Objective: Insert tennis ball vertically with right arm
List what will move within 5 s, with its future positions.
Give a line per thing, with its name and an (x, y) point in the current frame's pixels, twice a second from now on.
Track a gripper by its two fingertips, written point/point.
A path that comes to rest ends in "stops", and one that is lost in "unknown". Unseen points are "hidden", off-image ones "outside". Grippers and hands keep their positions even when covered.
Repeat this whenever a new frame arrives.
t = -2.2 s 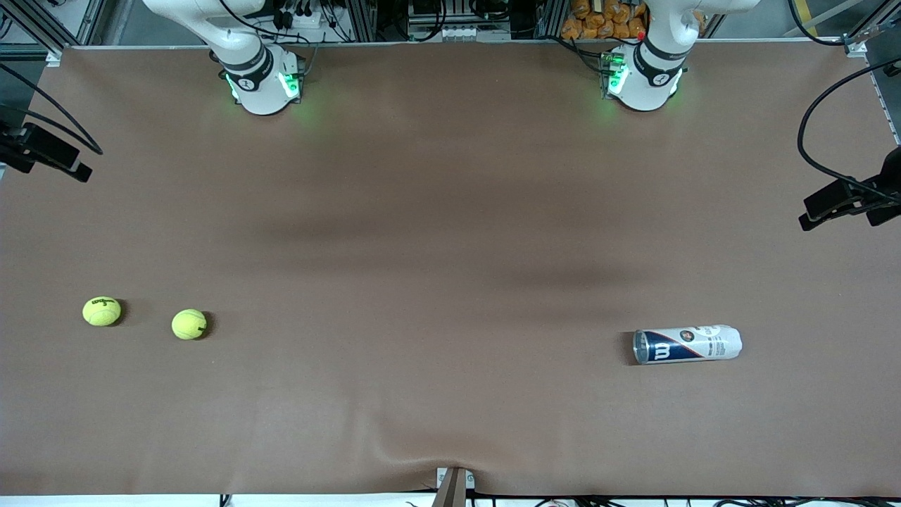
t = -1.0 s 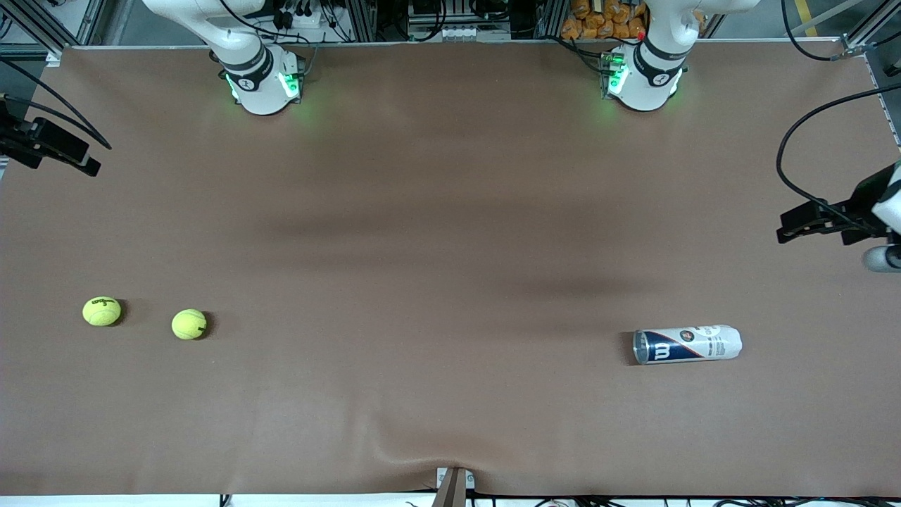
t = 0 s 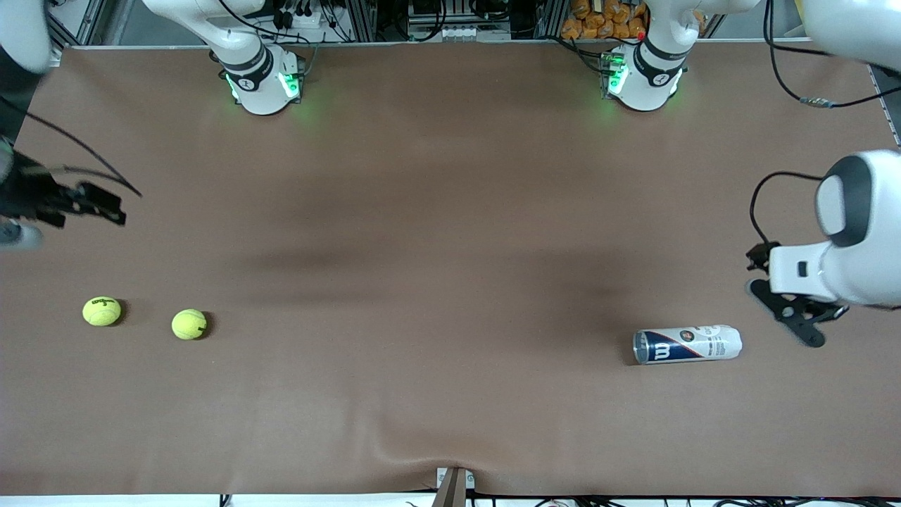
yellow tennis ball: (189, 324) (189, 324) (189, 324) (189, 324) (188, 324) (181, 317) (169, 302) (136, 262) (83, 219) (72, 211) (72, 209)
white and blue tennis ball can: (687, 344) (687, 344) (687, 344) (687, 344) (687, 344) (685, 346) (682, 351) (638, 352) (574, 354) (516, 352) (429, 321)
robot's left gripper: (753, 268)/(792, 304) (743, 303)/(767, 344) (712, 313)/(729, 353) (690, 321)/(704, 359) (684, 324)/(698, 361) (687, 330)/(698, 359) (688, 339)/(696, 362) (636, 339)/(646, 364) (566, 340)/(579, 365) (498, 344)/(515, 370) (414, 317)/(432, 337)
robot's right gripper: (65, 220)/(121, 217) (121, 283)/(170, 278) (148, 313)/(191, 309) (168, 325)/(208, 321) (171, 329)/(209, 326) (189, 327)/(212, 326) (174, 313)/(198, 310) (137, 272)/(168, 266) (83, 227)/(119, 220) (77, 223)/(114, 217) (76, 220)/(113, 215)

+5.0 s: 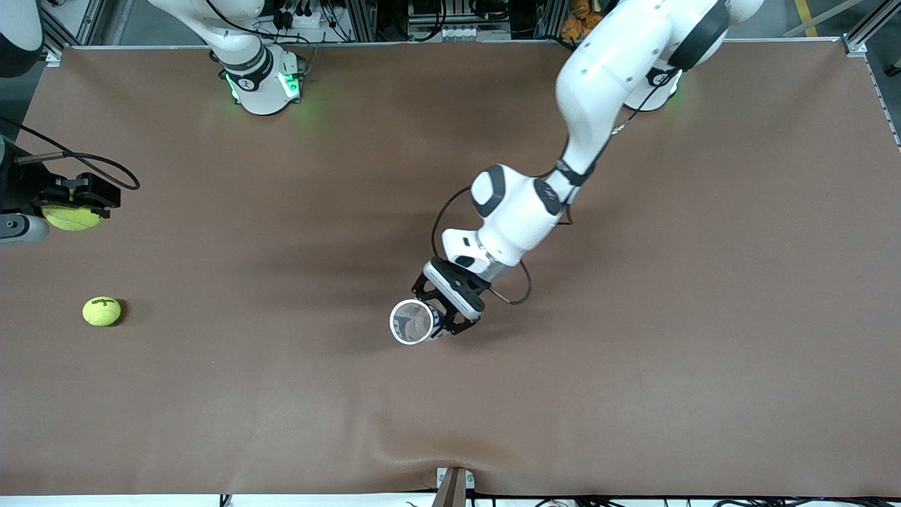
yellow tennis ball: (72, 208) (110, 204) (161, 207) (236, 222) (306, 238) (332, 249) (358, 261) (379, 273) (384, 282) stops
white and blue tennis ball can: (422, 318) (404, 300) (393, 288) stops
robot's left gripper: (412, 316)/(431, 335) (394, 300)/(413, 316) (381, 286)/(400, 300) stops
robot's right gripper: (76, 220)/(113, 214) (86, 216)/(125, 212) (188, 203)/(223, 204) (277, 221)/(308, 227) (304, 238)/(332, 246) (355, 232)/(382, 240) (372, 255)/(398, 263) (373, 274)/(398, 282) (376, 279)/(404, 287) (370, 276)/(410, 288) (302, 274)/(347, 281)

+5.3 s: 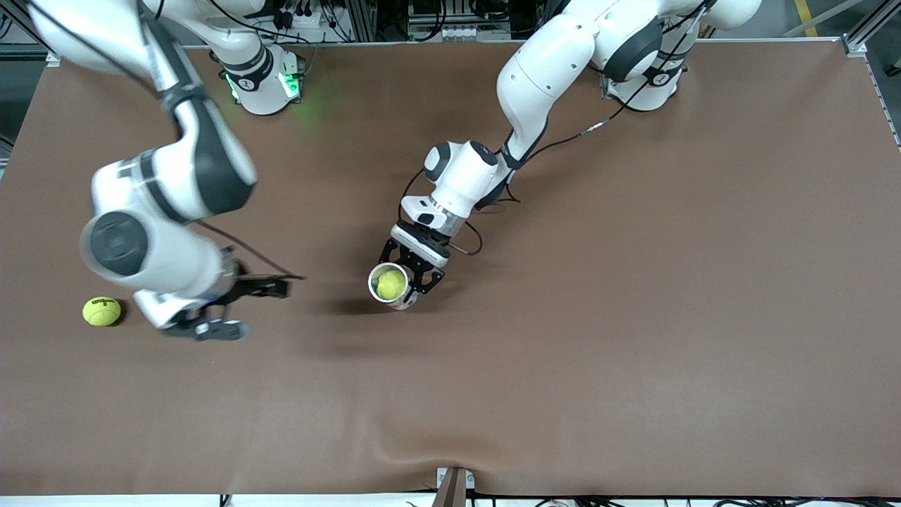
yellow tennis ball: (101, 311) (101, 311) (101, 311) (101, 311) (101, 311) (101, 311) (101, 311) (101, 311) (94, 315) (101, 298) (196, 265)
robot's right gripper: (235, 290)/(281, 293) (103, 310)/(153, 300) (55, 315)/(105, 299) (35, 318)/(82, 303) (63, 315)/(104, 304) (72, 309)/(111, 300) (84, 311)/(120, 304) (87, 315)/(122, 309) (94, 320)/(119, 313) (83, 310)/(113, 299) (190, 263)/(223, 259)

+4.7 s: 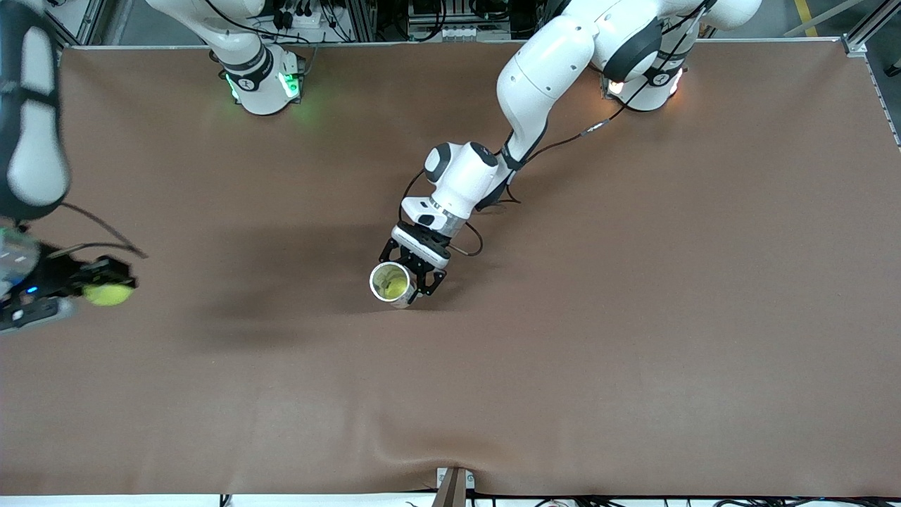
yellow tennis ball: (107, 287) (239, 254) (298, 261) (353, 270) (383, 279) (392, 286) (394, 287) (394, 284) (393, 281) (399, 277) (403, 274)
robot's left gripper: (381, 284)/(407, 302) (381, 285)/(407, 302) (381, 284)/(408, 303) (381, 284)/(408, 303) (381, 285)/(408, 303) (382, 285)/(409, 303) (381, 285)/(409, 303) (378, 281)/(410, 303) (377, 280)/(409, 302) (387, 277)/(419, 298) (396, 269)/(427, 290)
robot's right gripper: (105, 292)/(136, 283) (232, 253)/(266, 253) (349, 242)/(380, 249) (369, 266)/(398, 275) (374, 277)/(403, 285) (368, 276)/(408, 288) (353, 270)/(395, 284) (284, 204)/(336, 211) (170, 171)/(226, 174) (101, 168)/(154, 174) (94, 181)/(145, 184)

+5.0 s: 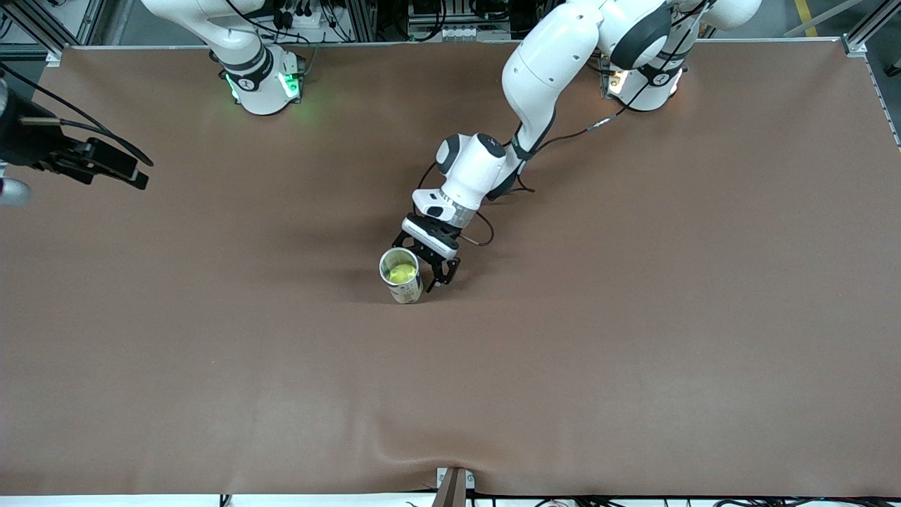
robot's left gripper: (395, 269)/(426, 291) (404, 262)/(435, 283) (408, 257)/(438, 277) (407, 242)/(437, 265) (423, 244)/(453, 272) (493, 258)/(523, 291) (630, 281)/(672, 311) (732, 284)/(780, 302) (733, 260)/(783, 254) (753, 219)/(807, 212) (767, 212)/(824, 202)
robot's right gripper: (93, 179)/(144, 183) (81, 188)/(140, 185) (98, 179)/(158, 173) (59, 180)/(119, 177) (53, 182)/(113, 179) (46, 182)/(105, 182) (47, 181)/(104, 179) (49, 187)/(107, 184) stops

